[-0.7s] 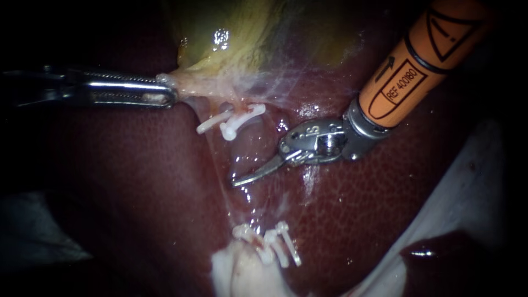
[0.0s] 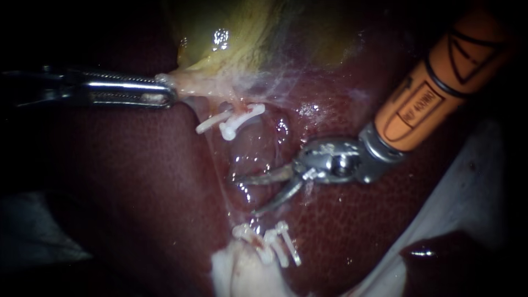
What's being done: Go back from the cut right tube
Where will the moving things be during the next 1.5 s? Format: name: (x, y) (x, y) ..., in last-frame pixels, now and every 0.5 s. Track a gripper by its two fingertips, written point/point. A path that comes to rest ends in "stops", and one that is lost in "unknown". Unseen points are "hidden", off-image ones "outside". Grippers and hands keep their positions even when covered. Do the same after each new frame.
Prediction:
left gripper: (174, 91)/(171, 102) (172, 90)/(169, 102) (178, 94)/(175, 106) (204, 102)/(200, 114)
right gripper: (233, 179)/(252, 215) (301, 163)/(306, 208) (330, 152)/(331, 197) (331, 152)/(332, 197)

